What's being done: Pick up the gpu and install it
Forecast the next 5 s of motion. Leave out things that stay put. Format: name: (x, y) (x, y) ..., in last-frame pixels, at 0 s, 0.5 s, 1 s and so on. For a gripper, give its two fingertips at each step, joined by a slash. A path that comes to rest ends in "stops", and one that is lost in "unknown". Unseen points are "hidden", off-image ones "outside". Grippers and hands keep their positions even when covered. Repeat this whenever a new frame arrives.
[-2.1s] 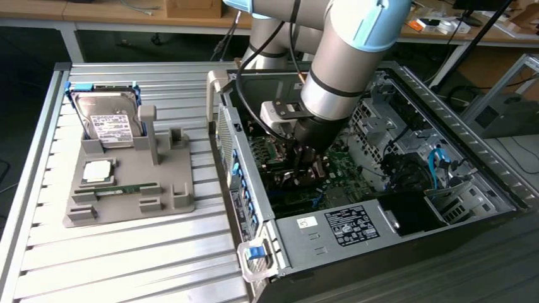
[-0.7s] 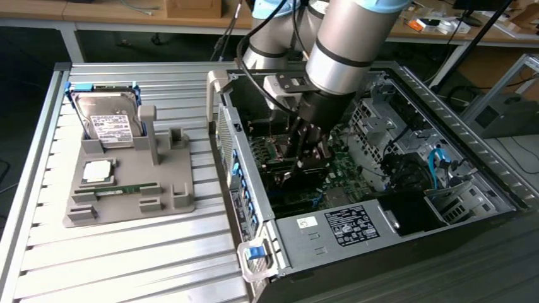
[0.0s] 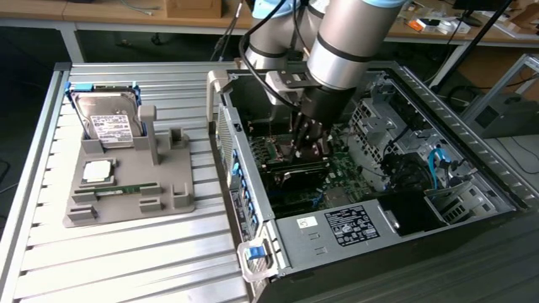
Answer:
gripper: (292, 157)/(294, 161) (299, 158)/(299, 158) (308, 157)/(309, 157) (319, 156)/(319, 156) (327, 155)/(328, 155) (328, 155)/(328, 155) (327, 155)/(327, 155) (313, 158)/(313, 158) (302, 160)/(302, 161) (287, 164)/(287, 164) (282, 166)/(282, 166)

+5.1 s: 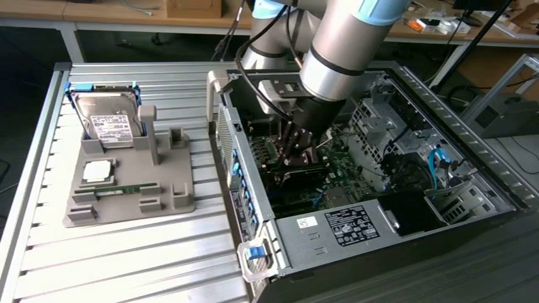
gripper: (281, 167)/(281, 167) (277, 168)/(278, 168) (276, 169)/(276, 170) (275, 170)/(275, 171) (275, 171)/(275, 172) (274, 172)/(275, 173) (274, 174)/(274, 174) (274, 175)/(274, 175) (274, 175)/(274, 175) (275, 175)/(275, 175) (276, 170)/(276, 170)

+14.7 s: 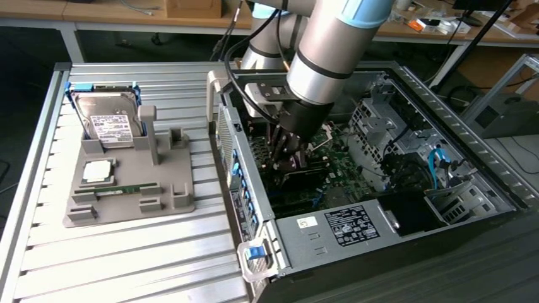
gripper: (271, 171)/(271, 171) (270, 172)/(270, 172) (269, 174)/(269, 174) (268, 174)/(269, 174) (268, 174)/(268, 174) (269, 171)/(269, 171) (271, 167)/(271, 167) (272, 166)/(273, 166) (270, 166)/(270, 167) (264, 166)/(264, 166) (256, 167)/(256, 167)

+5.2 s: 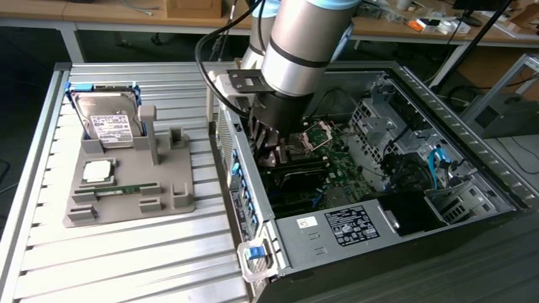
gripper: (254, 167)/(254, 167) (253, 167)/(253, 167) (249, 168)/(249, 168) (249, 169)/(249, 170) (252, 171)/(252, 171) (258, 171)/(258, 171) (264, 171)/(264, 171) (268, 171)/(268, 171) (267, 173)/(267, 173) stops

